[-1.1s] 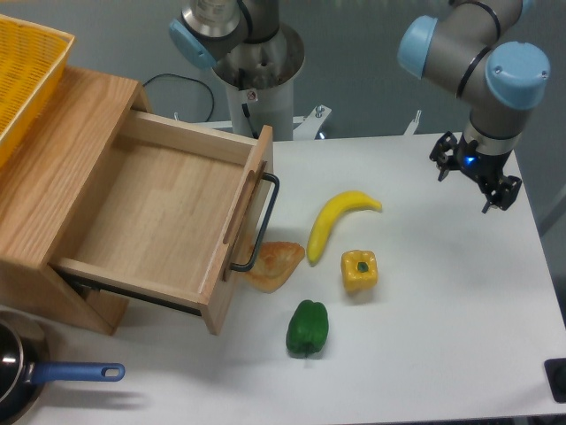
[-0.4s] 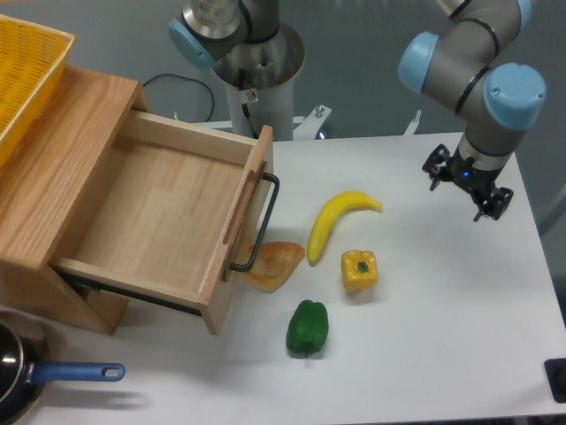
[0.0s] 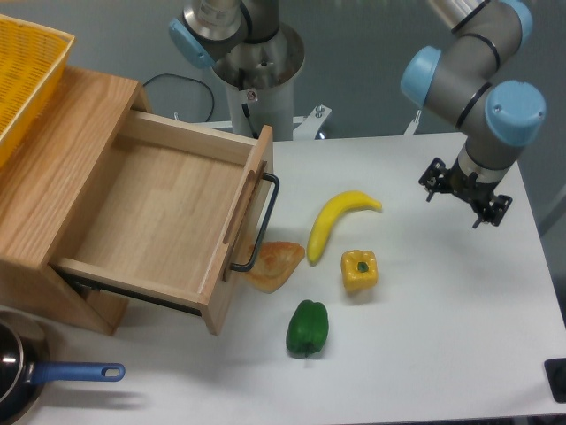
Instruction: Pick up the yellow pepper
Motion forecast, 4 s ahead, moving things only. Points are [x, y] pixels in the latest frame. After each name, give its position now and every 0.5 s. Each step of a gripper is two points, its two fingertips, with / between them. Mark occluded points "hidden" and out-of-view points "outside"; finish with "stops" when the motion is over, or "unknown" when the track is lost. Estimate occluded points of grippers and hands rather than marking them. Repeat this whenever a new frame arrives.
yellow bell pepper: [359, 271] [359, 271] [359, 271] [359, 271] [358, 272] [357, 275] [359, 276] [382, 268] [414, 255]
gripper: [478, 220]/[434, 197] [447, 253]/[406, 229] [417, 262]/[377, 238] [398, 271]/[359, 245] [386, 281]/[349, 251] [382, 287]/[346, 256] [367, 278]/[358, 269] [375, 271]/[374, 271] [417, 257]/[416, 256]

